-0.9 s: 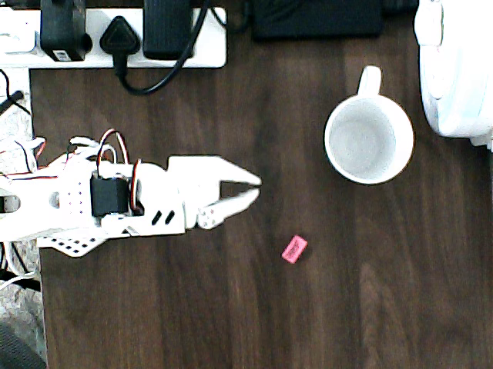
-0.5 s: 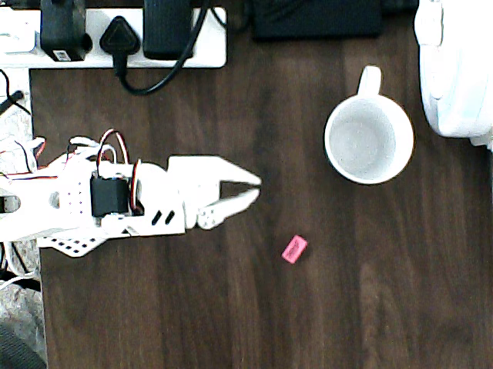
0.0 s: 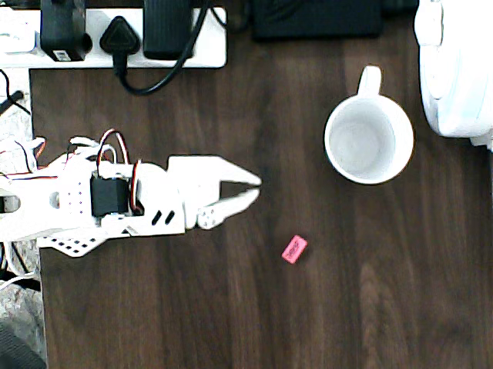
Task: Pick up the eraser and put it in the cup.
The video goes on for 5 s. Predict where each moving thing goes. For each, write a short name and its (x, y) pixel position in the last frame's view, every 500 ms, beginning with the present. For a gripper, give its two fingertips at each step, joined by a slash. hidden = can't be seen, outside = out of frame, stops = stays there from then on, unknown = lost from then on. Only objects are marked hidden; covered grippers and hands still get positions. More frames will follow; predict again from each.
pink eraser: (294, 249) (294, 249) (294, 249) (294, 249) (294, 249) (294, 249) (294, 249) (294, 249) (296, 249) (327, 218) (347, 167)
white robot gripper: (260, 182)/(259, 191) (260, 182)/(259, 191) (260, 187)/(259, 196) (266, 230)/(258, 263) (310, 243)/(300, 279) (307, 235)/(297, 276) (301, 230)/(290, 272) (297, 232)/(287, 269) (300, 238)/(293, 262) (334, 204)/(329, 233) (353, 152)/(352, 182)

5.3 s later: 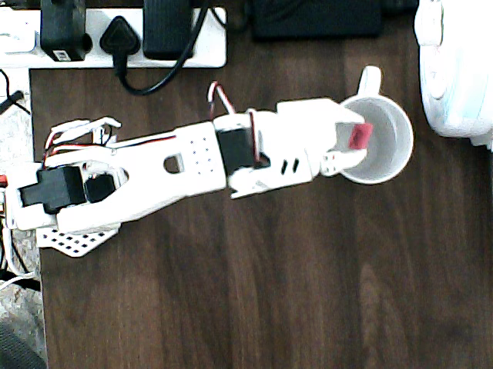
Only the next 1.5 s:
pink eraser: (360, 136) (352, 143) stops
white robot gripper: (364, 121)/(366, 152) (346, 121)/(346, 138) (283, 175)/(281, 185) (262, 192)/(260, 202)

